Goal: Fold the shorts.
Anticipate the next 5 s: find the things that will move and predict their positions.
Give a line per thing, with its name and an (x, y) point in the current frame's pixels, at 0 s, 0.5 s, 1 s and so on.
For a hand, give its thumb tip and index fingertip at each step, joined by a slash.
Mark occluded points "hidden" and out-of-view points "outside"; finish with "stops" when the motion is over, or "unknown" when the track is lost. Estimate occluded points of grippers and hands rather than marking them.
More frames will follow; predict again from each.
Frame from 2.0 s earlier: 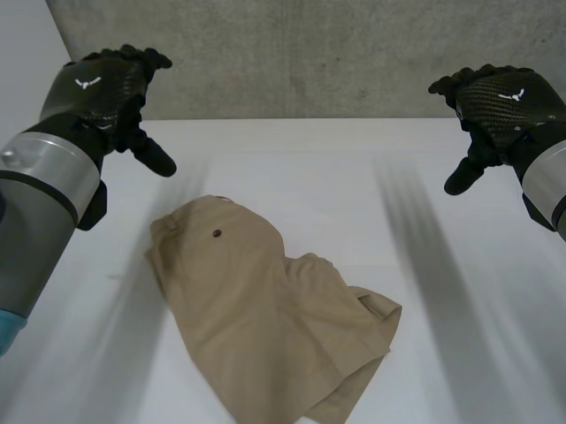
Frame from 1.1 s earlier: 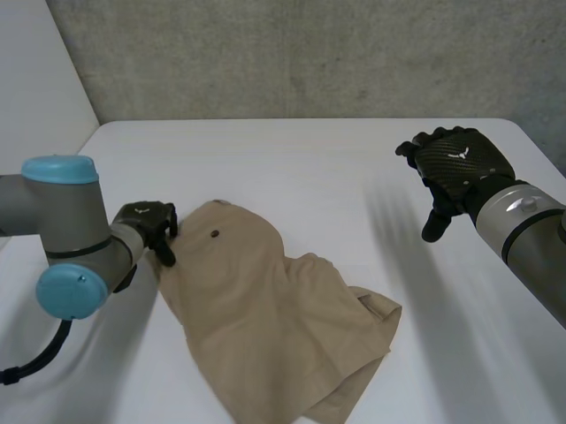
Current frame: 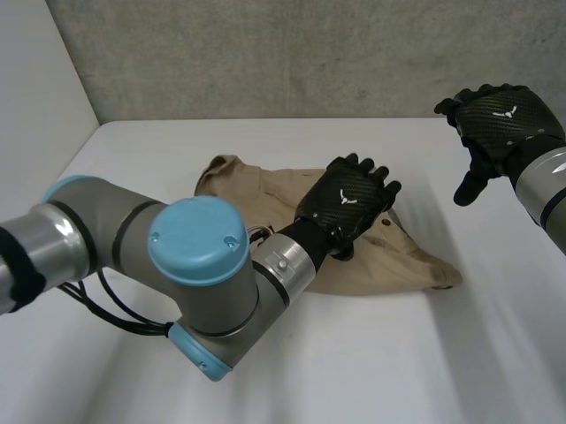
khaki shorts: (314, 229) (314, 229) (313, 228) (310, 227) (310, 229) (308, 230) (306, 231) (306, 231) (306, 232) (303, 233) (292, 249)
left robot hand: (345, 256)/(398, 185) (238, 204)/(270, 134) (263, 225)/(293, 186) (275, 213)/(304, 172) (275, 192)/(308, 150) (246, 226)/(280, 179) (217, 261)/(252, 208) (210, 253)/(233, 210) (215, 267)/(241, 223) (213, 270)/(239, 225) (196, 316)/(221, 272)
right robot hand: (461, 201)/(437, 110) (431, 291)/(396, 216) (423, 275)/(413, 253) (415, 273)/(400, 252) (412, 272)/(398, 252) (414, 274)/(401, 254) (415, 276)/(404, 255) (434, 294)/(398, 224) (440, 221)/(419, 160) (422, 282)/(400, 229) (414, 278)/(396, 255)

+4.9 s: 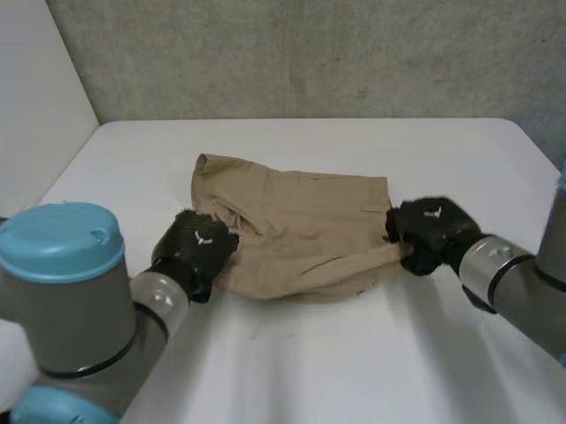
khaki shorts: (296, 234) (277, 308) (272, 290) (287, 87) (283, 238) (277, 286) (275, 270) (301, 244) (296, 245) stops
left robot hand: (209, 291)/(234, 246) (146, 412)/(165, 373) (168, 284)/(196, 243) outside (173, 299)/(199, 241) (155, 343)/(176, 308) (207, 229)/(229, 193) (261, 188)/(281, 159) (251, 188)/(279, 138) (221, 217)/(248, 152) (191, 246)/(217, 167)
right robot hand: (407, 263)/(393, 239) (440, 339)/(409, 316) (413, 275)/(395, 247) outside (409, 246)/(392, 222) (433, 317)/(402, 291) (415, 288)/(392, 259) (423, 233)/(407, 198) (417, 234)/(398, 177) (417, 267)/(401, 225) (417, 300)/(405, 274)

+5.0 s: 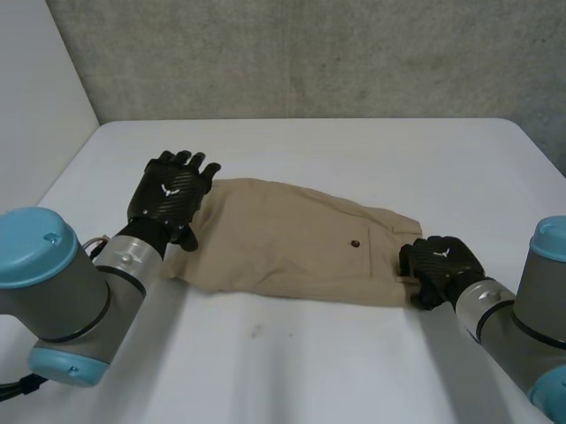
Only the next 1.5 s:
khaki shorts: (294, 245) (318, 252) (319, 263) (300, 273)
left robot hand: (191, 246)/(217, 167) (187, 243)/(213, 158) (187, 227)/(213, 137) (190, 207)/(218, 113)
right robot hand: (417, 300)/(405, 274) (400, 237)/(382, 211) (346, 221)/(314, 174) (280, 253)/(231, 174)

